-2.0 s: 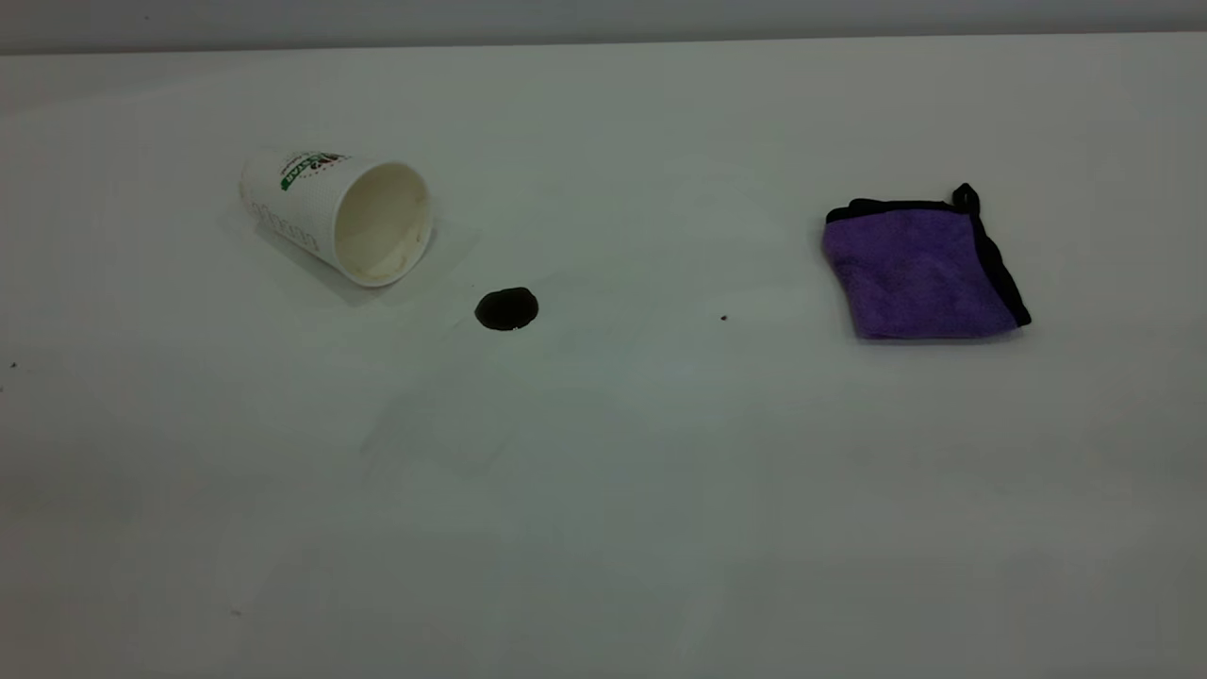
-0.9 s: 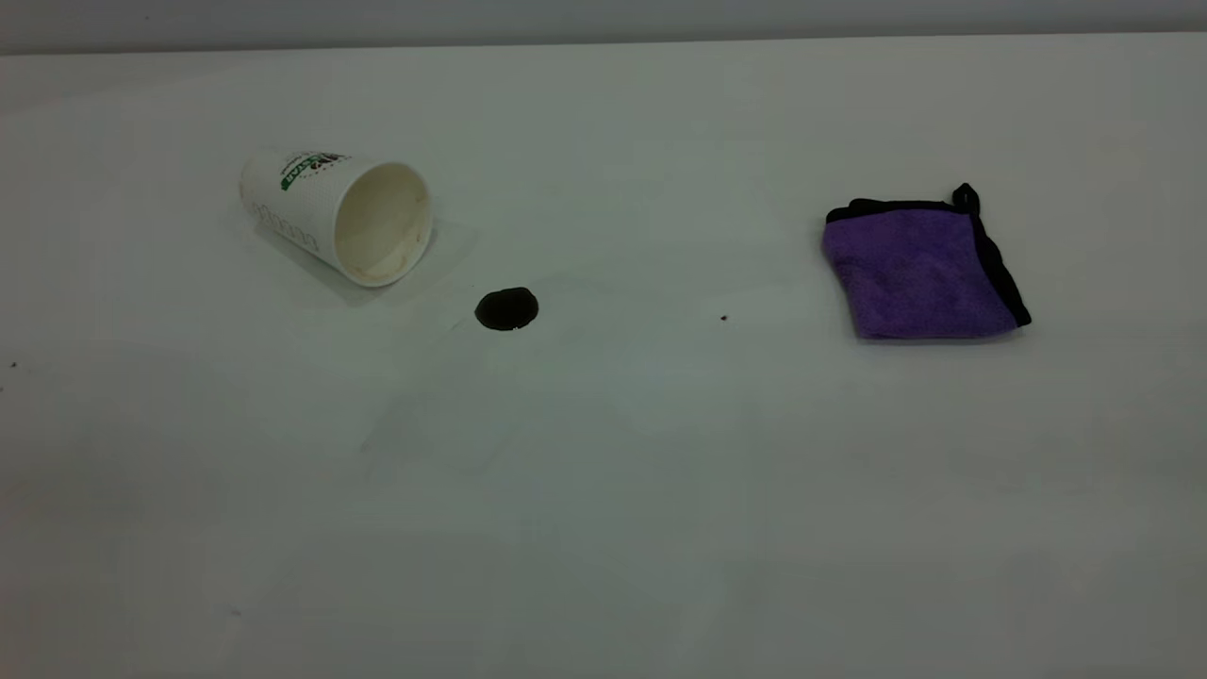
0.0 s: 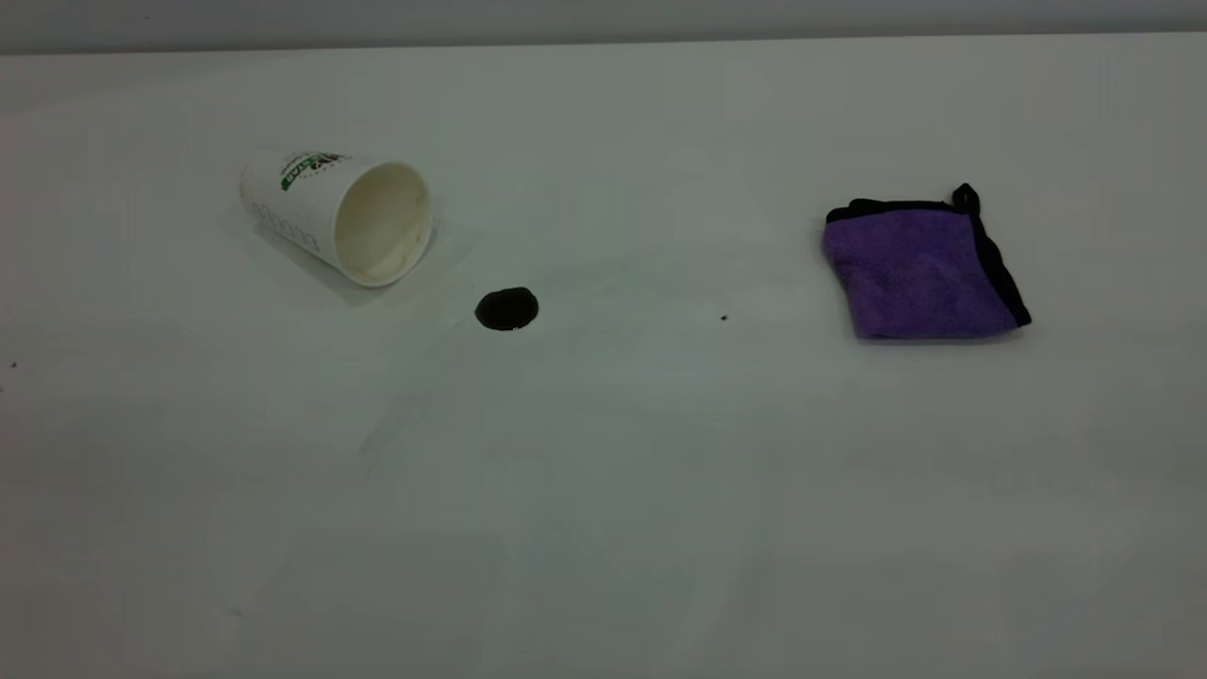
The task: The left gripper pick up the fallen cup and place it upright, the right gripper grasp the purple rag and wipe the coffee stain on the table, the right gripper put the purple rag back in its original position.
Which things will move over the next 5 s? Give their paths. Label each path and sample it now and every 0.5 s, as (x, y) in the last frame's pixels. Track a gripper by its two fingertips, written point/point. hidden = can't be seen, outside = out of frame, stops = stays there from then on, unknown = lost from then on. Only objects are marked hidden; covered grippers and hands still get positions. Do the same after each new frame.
robot's left gripper: outside outside outside/(17, 153) (262, 156)/(341, 181) (244, 71)/(325, 109) (258, 86)/(335, 142) (291, 113)/(358, 169) (290, 71)/(360, 131) (353, 100)/(422, 159) (323, 135)/(385, 198) (276, 147)/(334, 205)

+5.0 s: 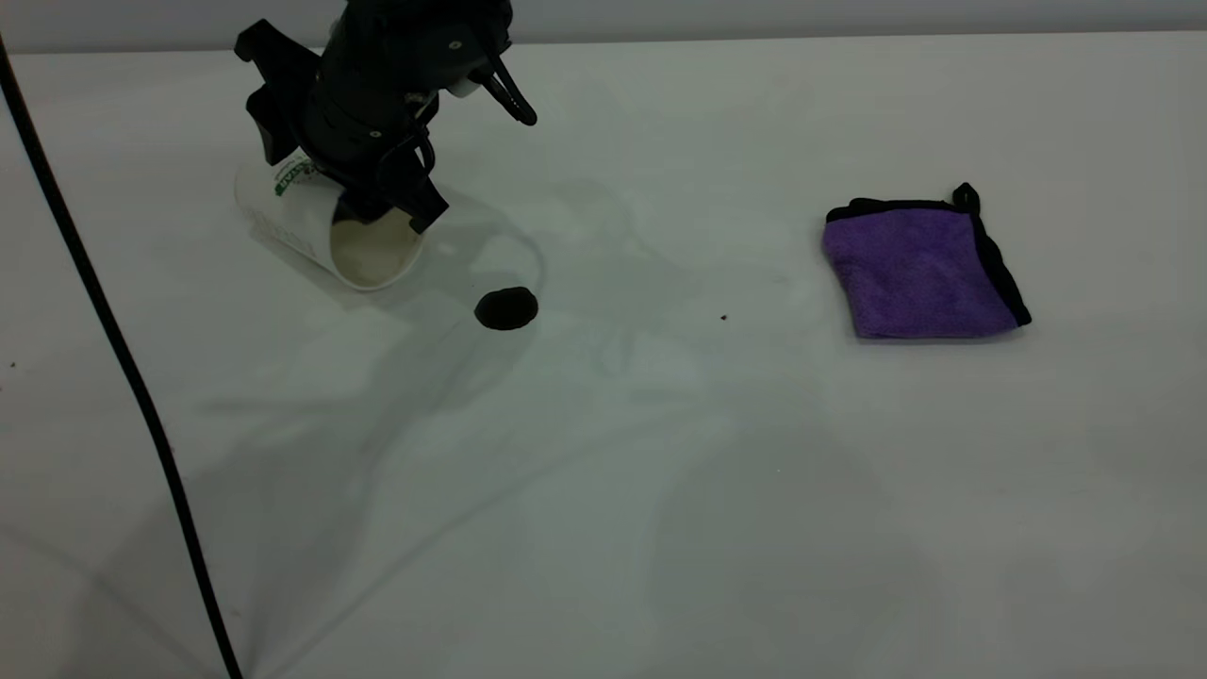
white paper cup: (330, 221) (292, 144) (319, 135) (351, 159) stops
robot's left gripper: (276, 147)/(334, 205) (226, 87)/(226, 87) (285, 136)/(285, 136) (303, 137)/(303, 138) (285, 116)/(316, 120) (243, 10)/(301, 16) outside outside outside outside outside

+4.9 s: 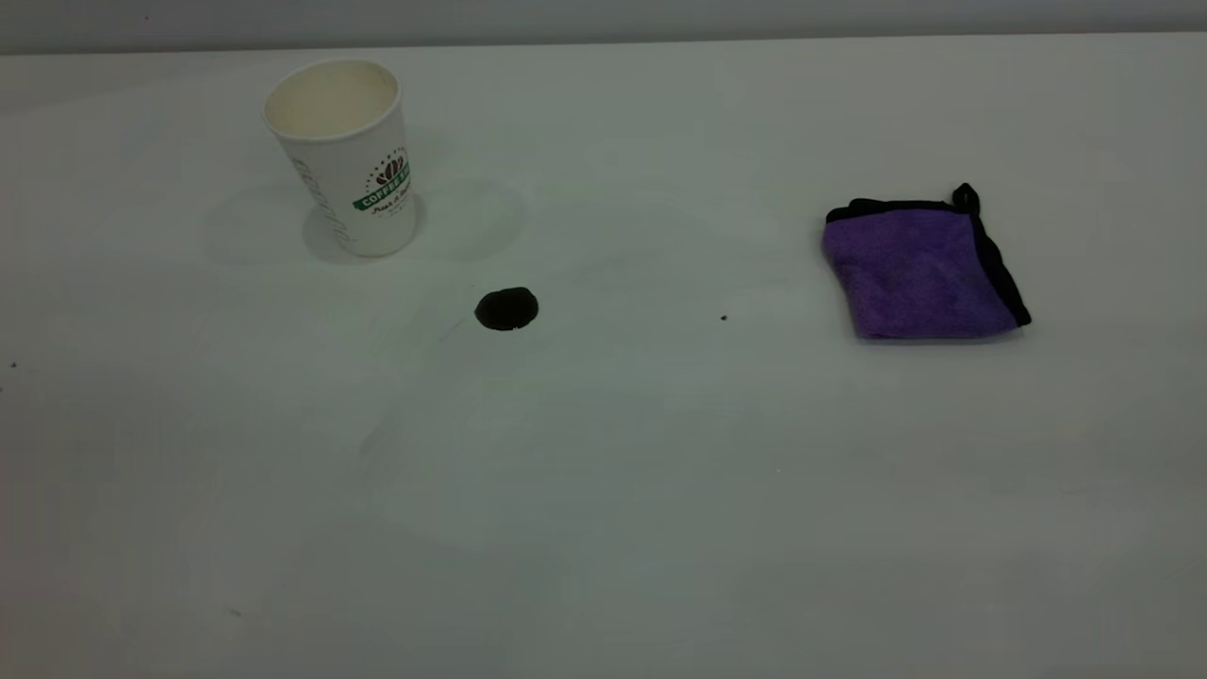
purple rag with black trim: (924, 270) (924, 270) (924, 270) (924, 270) (924, 270) (924, 270) (924, 270) (924, 270) (880, 270) (743, 273) (606, 275)
robot's right gripper: outside outside outside outside outside outside (1067, 208)/(1156, 195) (935, 246)/(1004, 232) (891, 267)/(951, 252) (836, 264)/(840, 262) (604, 266)/(609, 263)

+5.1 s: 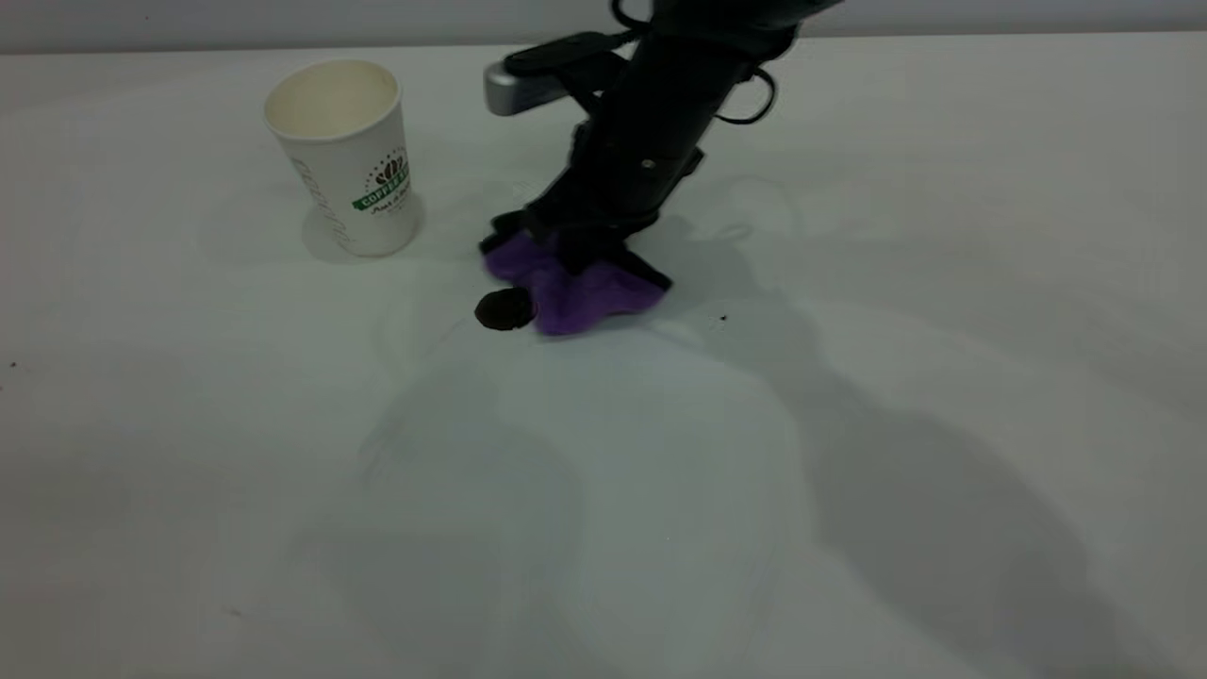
purple rag with black trim: (573, 275) (484, 370) (498, 378) (668, 258) (679, 275) (471, 447) (561, 401) (841, 266) (909, 253) (944, 248) (937, 244)
robot's right gripper: (576, 262)/(581, 260) (470, 305)/(474, 302) (441, 420)/(446, 416) (682, 259)/(687, 257) (690, 268)/(695, 265) (445, 456)/(451, 452) (560, 386)/(565, 382) (840, 268)/(846, 265) (942, 255)/(950, 254) (926, 243)/(951, 238) (886, 156)/(939, 150)

